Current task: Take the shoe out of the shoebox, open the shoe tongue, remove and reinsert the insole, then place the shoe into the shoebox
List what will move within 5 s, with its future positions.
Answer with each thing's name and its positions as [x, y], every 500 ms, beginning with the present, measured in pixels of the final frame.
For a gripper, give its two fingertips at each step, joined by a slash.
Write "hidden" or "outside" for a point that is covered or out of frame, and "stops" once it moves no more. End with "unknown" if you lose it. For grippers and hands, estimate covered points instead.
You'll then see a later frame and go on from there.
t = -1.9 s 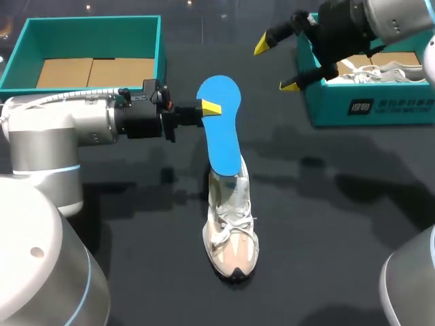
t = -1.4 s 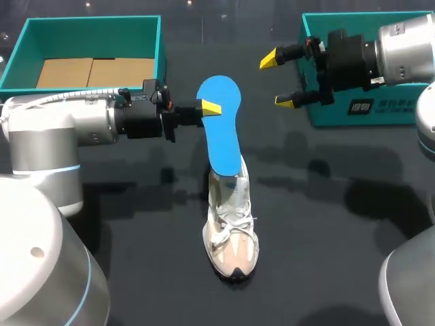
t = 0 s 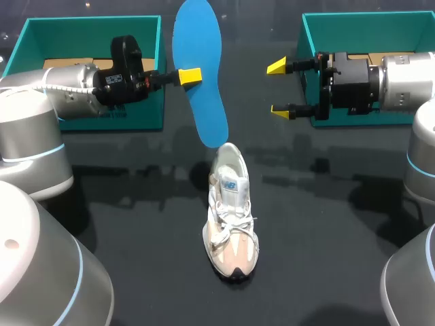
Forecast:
black and blue insole: [200, 69] [194, 63] [188, 63] [192, 74] [198, 81] [206, 85] [215, 90] [223, 88] [231, 87] stops
robot's left gripper: [201, 74]/[201, 74] [195, 74]/[195, 75] [191, 76]/[191, 78] [194, 81]/[194, 83] [196, 84]/[196, 86] [205, 89]/[205, 91] [214, 87]/[214, 89] [223, 84]/[223, 85] [231, 85]/[231, 86] stops
robot's right gripper: [267, 73]/[271, 107] [267, 73]/[271, 107] [267, 73]/[271, 107] [267, 73]/[271, 107] [267, 72]/[271, 107] [264, 75]/[268, 109] [253, 82]/[259, 114] [239, 83]/[248, 112] [228, 90]/[233, 102] [225, 95]/[228, 103] [226, 98]/[226, 99]

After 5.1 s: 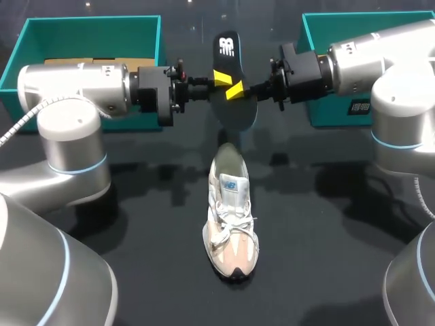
black and blue insole: [232, 84] [242, 85] [257, 83] [265, 81] [264, 85] [260, 91] [254, 94] [250, 98] [249, 100] [241, 103] [235, 106]
robot's left gripper: [231, 83]/[230, 89] [207, 77]/[199, 109] [205, 85]/[193, 120] [197, 98]/[180, 136] [195, 117]/[179, 154] [187, 131]/[176, 165] [186, 145]/[179, 177] [191, 151]/[186, 183] [194, 153]/[189, 184] [198, 157]/[193, 187] [199, 160]/[195, 190]
robot's right gripper: [226, 97]/[227, 99] [238, 98]/[239, 99] [248, 91]/[248, 93] [259, 96]/[260, 97] [260, 99]/[260, 100] [257, 107]/[257, 107] [245, 115]/[245, 115] [243, 120]/[243, 120] [244, 121]/[244, 121] [233, 124]/[233, 124] [227, 127]/[227, 127]

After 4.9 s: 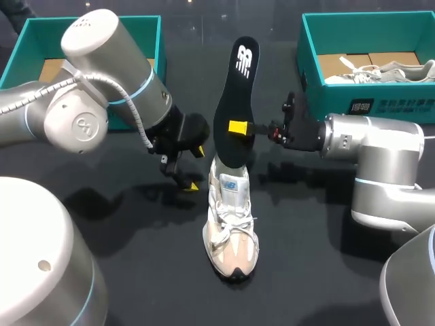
black and blue insole: [237, 105] [230, 107] [230, 109] [230, 113] [228, 122] [226, 132] [226, 141] [226, 143] [227, 144] [229, 147] [231, 154]
robot's right gripper: [230, 125]/[230, 125] [222, 129]/[222, 128] [222, 131]/[222, 130] [223, 135]/[223, 135] [224, 146]/[224, 145] [219, 156]/[219, 155] [220, 167]/[220, 167] [221, 173]/[221, 172] [219, 170]/[218, 165] [214, 166]/[214, 160] [215, 155]/[215, 155]

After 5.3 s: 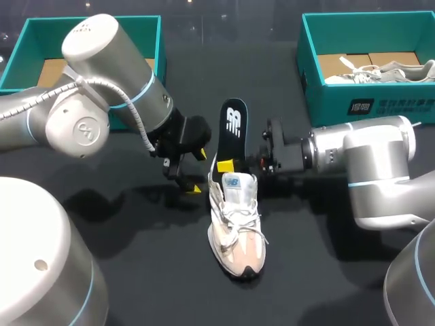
black and blue insole: [232, 159] [232, 164] [233, 166] [233, 177] [233, 185] [233, 189] [234, 197] [234, 204] [235, 210] stops
robot's right gripper: [217, 167]/[217, 166] [217, 172]/[218, 170] [217, 157]/[218, 152] [219, 167]/[219, 166] [216, 172]/[217, 168] [225, 156]/[225, 156] [223, 176]/[223, 176] [222, 163]/[222, 159] [225, 172]/[225, 172] [220, 168]/[221, 164] [221, 169]/[221, 168]

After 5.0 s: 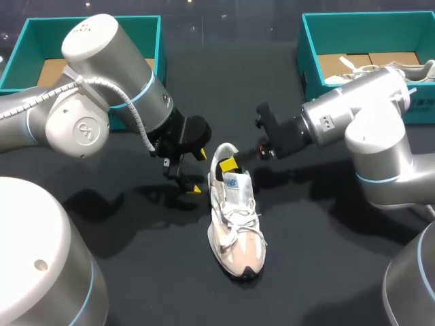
robot's left gripper: [202, 162]/[197, 192] [201, 161]/[196, 191] [187, 153]/[184, 183] [163, 134]/[156, 165] [146, 122]/[135, 153] [120, 95]/[100, 125] [118, 96]/[96, 125] [94, 90]/[66, 116] stops
robot's right gripper: [221, 169]/[221, 168] [222, 168]/[223, 165] [225, 156]/[230, 149] [241, 131]/[248, 129] [245, 121]/[257, 123] [243, 123]/[243, 123] [243, 127]/[243, 127] [227, 157]/[227, 157] [227, 158]/[227, 158] [228, 166]/[228, 166] [238, 171]/[238, 171]

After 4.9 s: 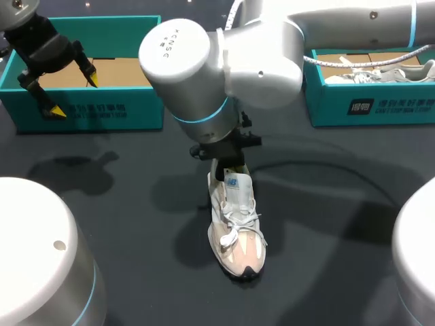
robot's right gripper: [236, 169]/[236, 169] [237, 178]/[237, 178] [229, 182]/[229, 182] [235, 174]/[235, 174] [235, 185]/[236, 185] [237, 170]/[237, 170] [241, 178]/[241, 178] [230, 180]/[230, 180] [248, 175]/[248, 175] [239, 189]/[239, 188] [232, 188]/[232, 188]

